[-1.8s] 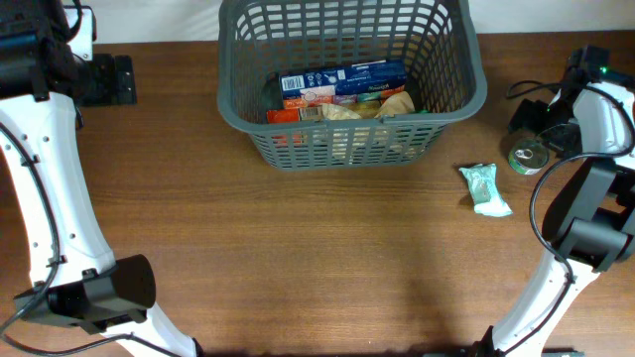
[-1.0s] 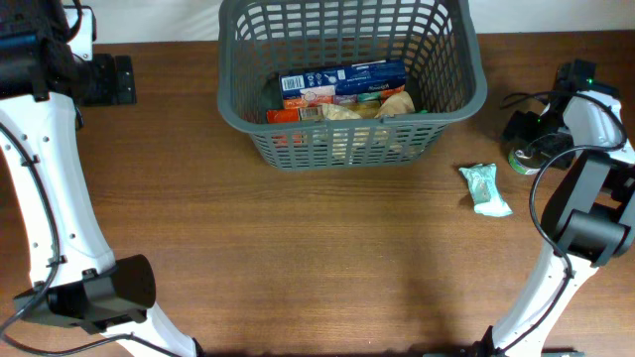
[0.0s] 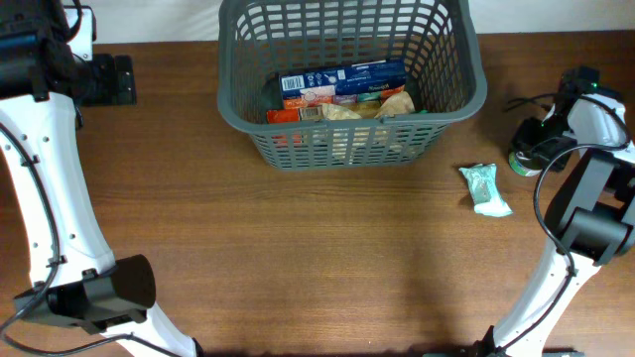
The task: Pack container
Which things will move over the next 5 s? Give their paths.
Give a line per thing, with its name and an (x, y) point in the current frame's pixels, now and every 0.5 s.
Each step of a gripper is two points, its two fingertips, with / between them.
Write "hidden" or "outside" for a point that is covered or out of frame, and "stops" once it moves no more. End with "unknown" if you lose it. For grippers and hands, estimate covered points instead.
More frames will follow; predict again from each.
green tin can: (527, 159) hidden hidden hidden (386, 89) (369, 100) stops
mint green packet: (485, 189) (485, 189) (485, 189) (485, 189) (485, 189) (485, 189) (485, 189) (485, 189) (485, 189) (490, 178) (502, 148)
robot's right gripper: (514, 152)/(540, 166) (542, 109)/(570, 125) (533, 0)/(576, 10) (393, 45)/(429, 40) (370, 90)/(401, 85) (379, 69)/(429, 60) (621, 29)/outside (508, 145)/(550, 164) (481, 176)/(521, 187) (469, 189)/(500, 196) (481, 186)/(483, 186)

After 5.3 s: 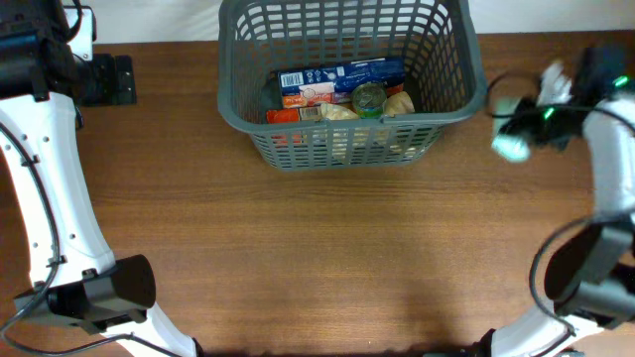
mint green packet: (509, 130) (433, 112) (357, 94) (326, 97) (318, 125) (308, 153) stops
robot's right gripper: (512, 118)/(513, 118) (482, 25)/(482, 25) (338, 86)/(338, 86) (327, 111)/(350, 94) (339, 52)/(386, 14) (495, 12)/(570, 3) (581, 26)/outside (579, 27)/outside outside (497, 199)/(561, 202) (465, 220)/(518, 223)

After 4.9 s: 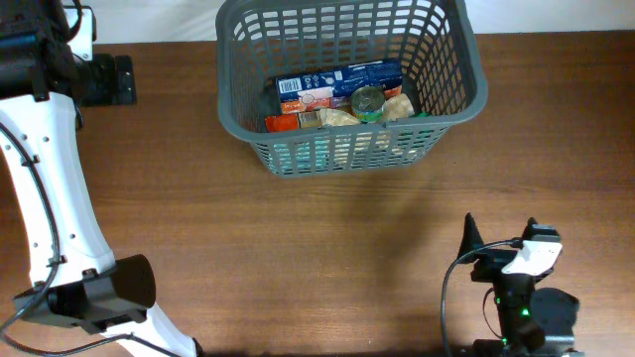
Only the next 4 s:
robot's left gripper: (62, 90)/(126, 86) (62, 90)/(126, 86) (61, 90)/(126, 86) (47, 137)/(127, 129) (96, 195)/(171, 189) (137, 211)/(198, 206) (157, 222)/(211, 220) stops
robot's right gripper: (470, 216)/(524, 219) (461, 223)/(512, 226) stops

